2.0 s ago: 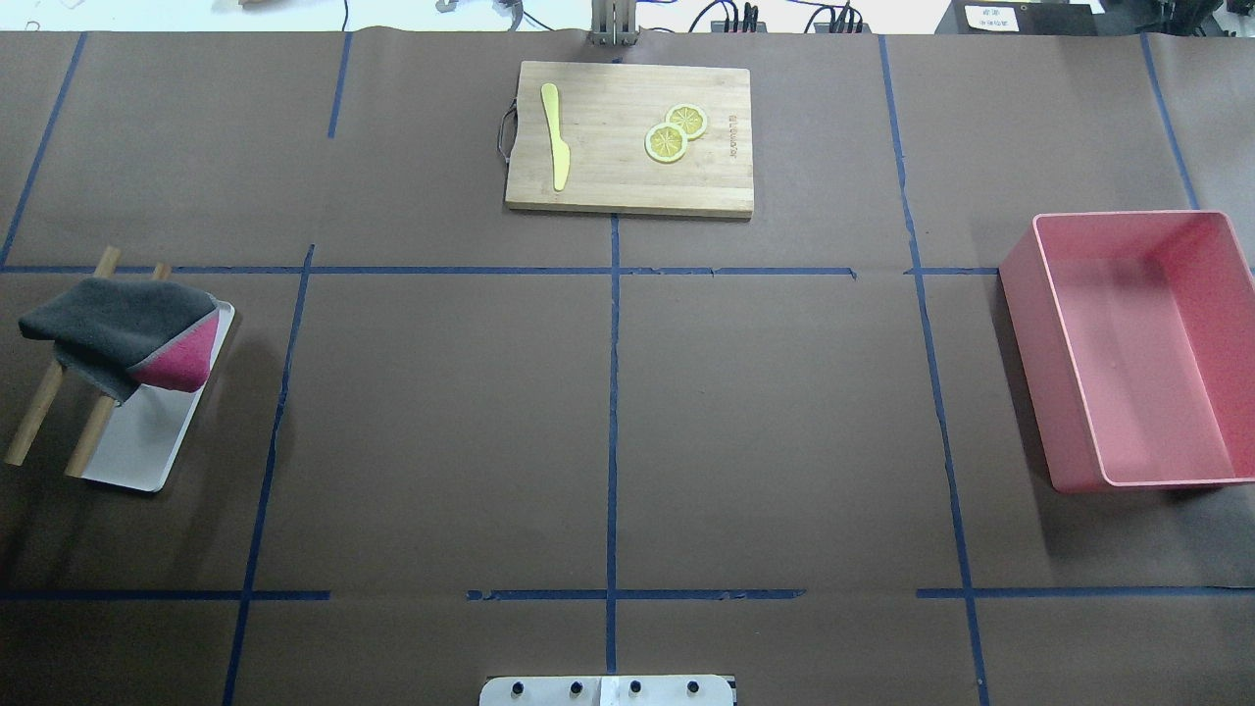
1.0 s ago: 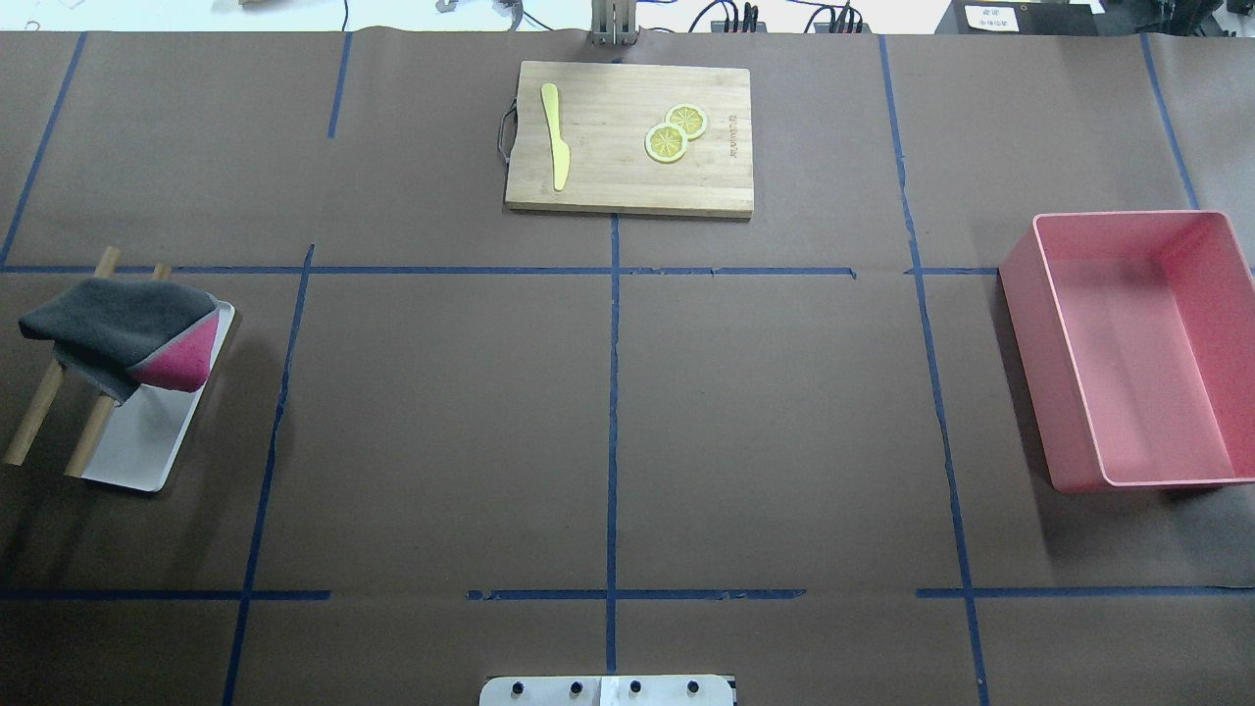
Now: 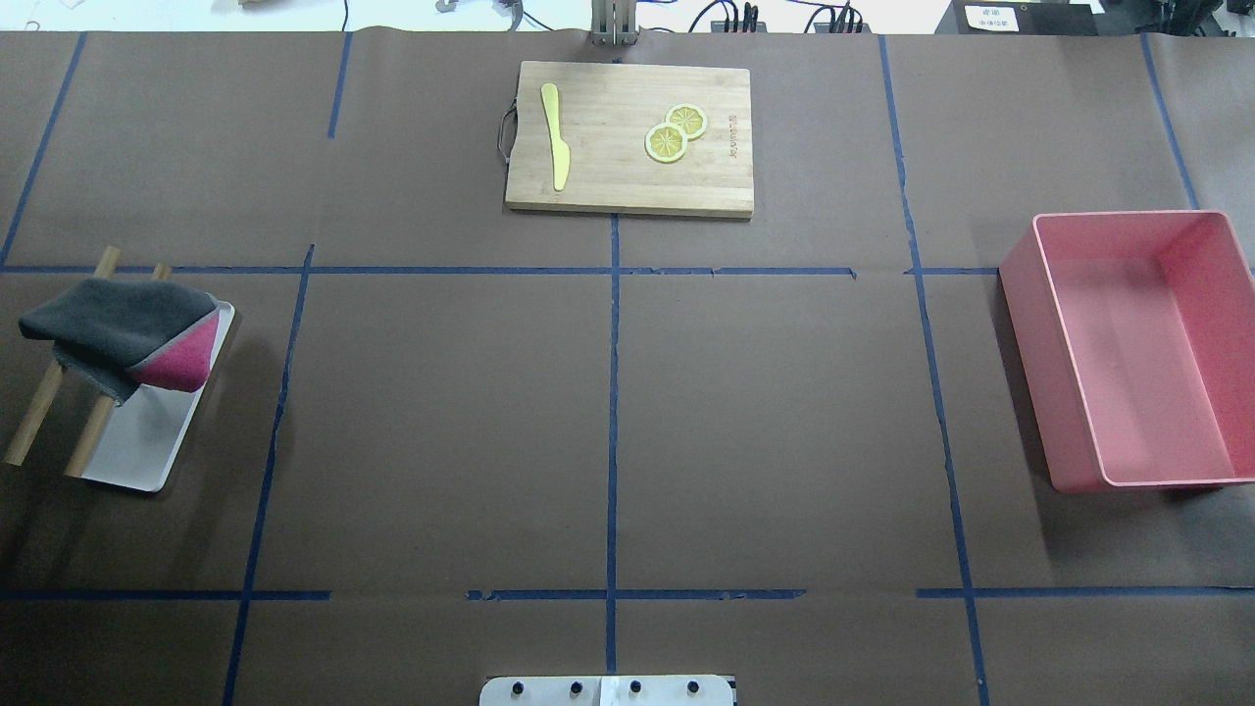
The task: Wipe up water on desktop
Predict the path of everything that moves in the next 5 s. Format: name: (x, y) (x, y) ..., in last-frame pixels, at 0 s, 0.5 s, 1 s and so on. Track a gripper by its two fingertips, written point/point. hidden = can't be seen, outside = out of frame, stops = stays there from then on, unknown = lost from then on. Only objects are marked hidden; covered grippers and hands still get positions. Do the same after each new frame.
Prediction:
gray and pink cloth: (128, 335) (128, 335) (128, 335) (128, 335) (128, 335) (131, 332) (146, 330) (310, 331) (461, 329) (590, 322) (681, 328)
robot's left gripper: outside outside outside/(55, 311) (20, 303)/(87, 316) (43, 312)/(98, 324) (74, 313)/(92, 317) (88, 304)/(93, 305) (195, 266)/(200, 265) (430, 315)/(435, 314) (571, 291)/(575, 289) (663, 284)/(668, 281)
robot's right gripper: outside outside outside outside outside outside outside outside (1187, 310)/(1250, 304) (1014, 317)/(1079, 317) (835, 335)/(899, 330)

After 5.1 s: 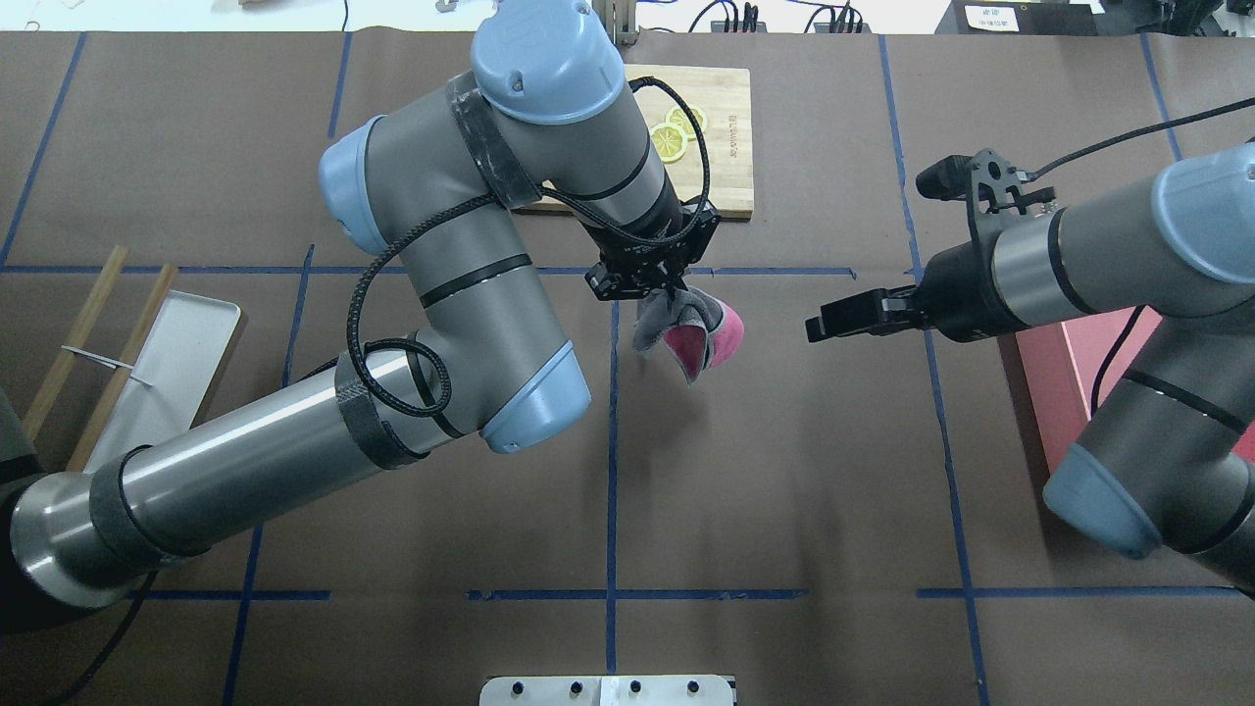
gray and pink cloth: (692, 329) (705, 334) (735, 328) (737, 328) (728, 332) (717, 339) (716, 339) (716, 339) (742, 375) (769, 413) (796, 451)
robot's left gripper: (671, 287)/(675, 284) (706, 293)/(710, 289) (721, 288)/(725, 285) (724, 289)/(727, 285) (708, 297)/(712, 293) (703, 301)/(707, 297) (703, 304)/(707, 300) (702, 306)/(708, 300) (677, 322)/(704, 294) (598, 308)/(667, 237) (456, 280)/(530, 220)
robot's right gripper: (815, 333)/(880, 327) (719, 348)/(790, 331) (694, 363)/(767, 342) (693, 363)/(766, 342) (697, 359)/(768, 339) (696, 364)/(756, 346) (703, 360)/(753, 345) (733, 351)/(737, 350) (736, 350)/(739, 349) (770, 370)/(773, 369) (843, 433)/(846, 432)

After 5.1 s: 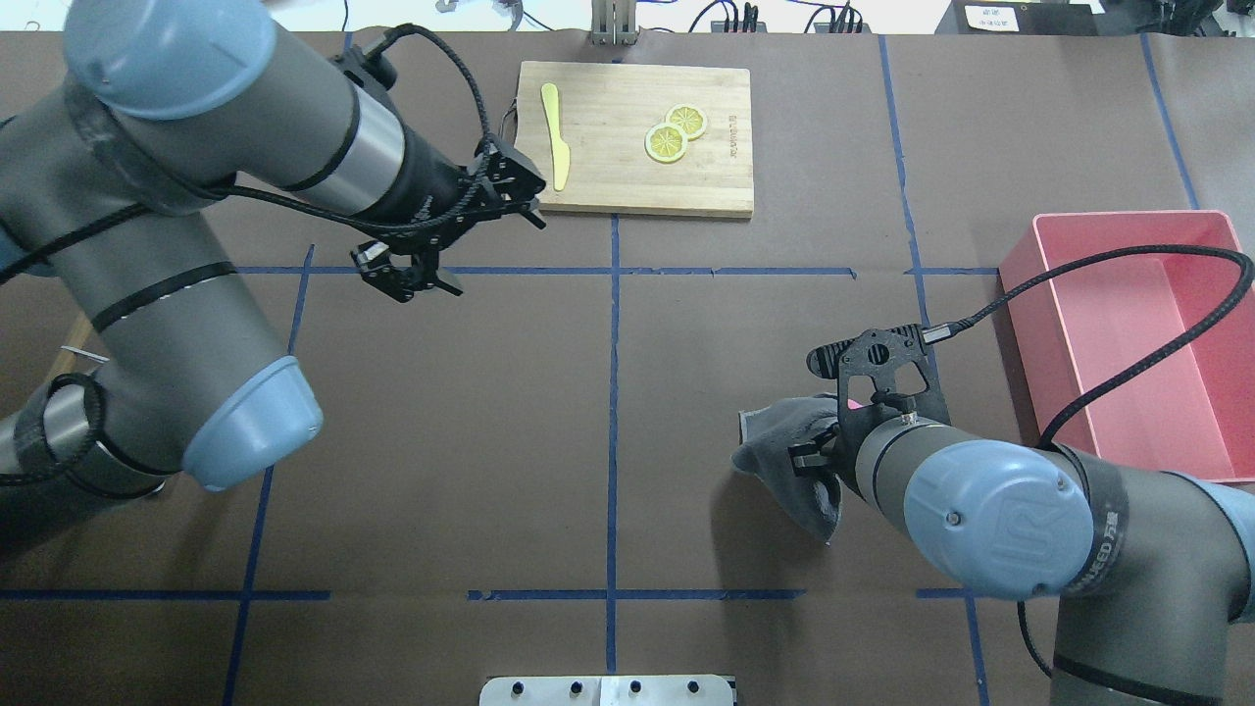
gray and pink cloth: (800, 457) (857, 464) (775, 460) (745, 441) (754, 427) (792, 431) (812, 439) (673, 463) (762, 400) (1028, 318) (1188, 331)
robot's left gripper: (431, 275)/(507, 219) (291, 216)/(377, 184) (178, 171)/(270, 149) (126, 159)/(221, 146) (82, 155)/(179, 148) (55, 158)/(154, 156) outside/(68, 165) outside outside outside outside
robot's right gripper: (858, 441)/(861, 440) (925, 458)/(928, 457) (783, 448)/(785, 447) (674, 440)/(677, 440) (822, 435)/(825, 435) (908, 452)/(911, 451) (736, 473)/(740, 473) (658, 459)/(661, 459) (843, 412)/(847, 412) (1144, 317)/(1147, 317) outside

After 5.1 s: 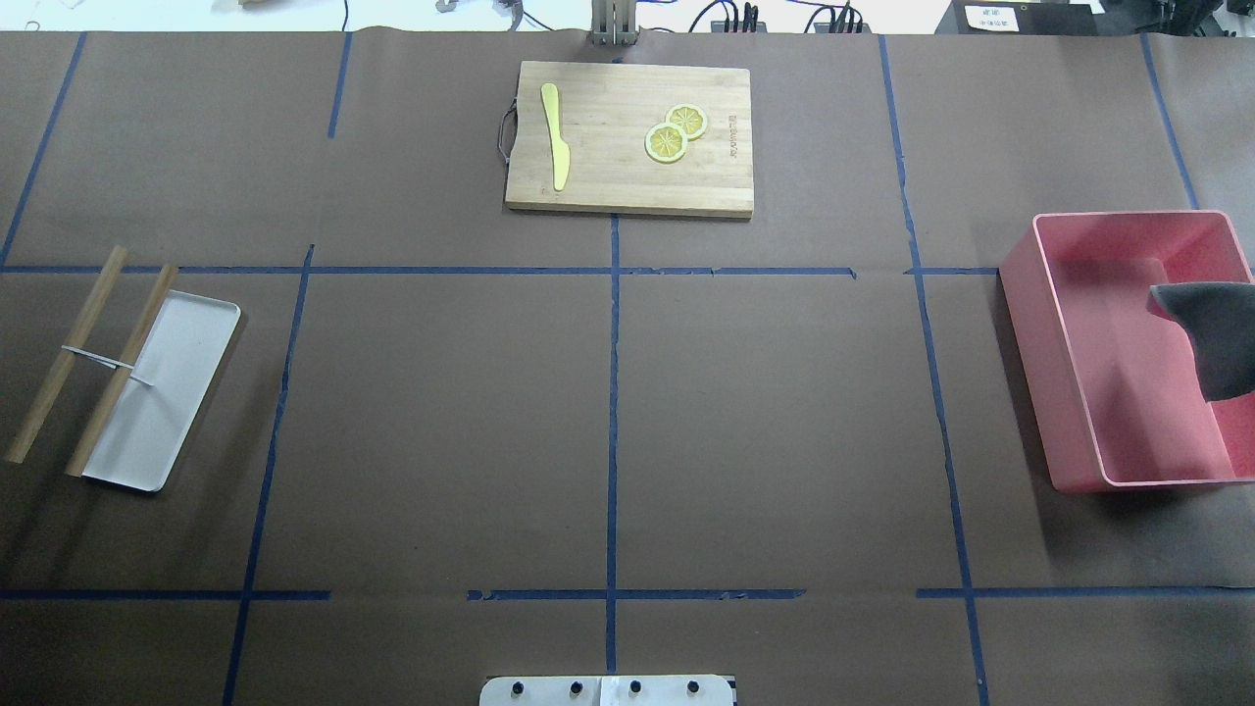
gray and pink cloth: (1212, 333) (1164, 373) (1132, 400) stops
robot's right gripper: outside outside (1218, 356)/outside outside outside outside outside outside stops

